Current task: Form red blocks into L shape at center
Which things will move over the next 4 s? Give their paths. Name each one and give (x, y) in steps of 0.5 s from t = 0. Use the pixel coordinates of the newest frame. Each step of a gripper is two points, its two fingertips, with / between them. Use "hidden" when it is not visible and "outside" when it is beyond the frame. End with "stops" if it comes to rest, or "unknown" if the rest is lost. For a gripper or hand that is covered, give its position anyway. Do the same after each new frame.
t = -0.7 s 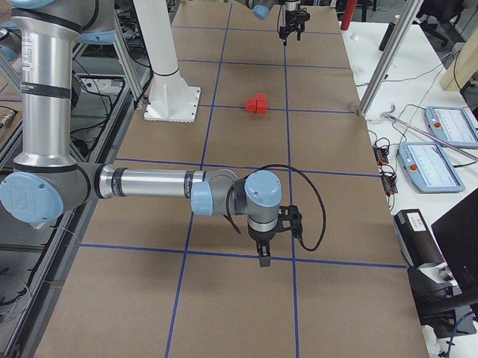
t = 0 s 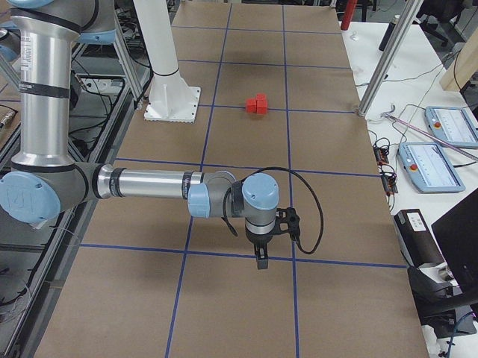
robot's left gripper: (289, 5)/(284, 11) outside/(274, 0) outside stops

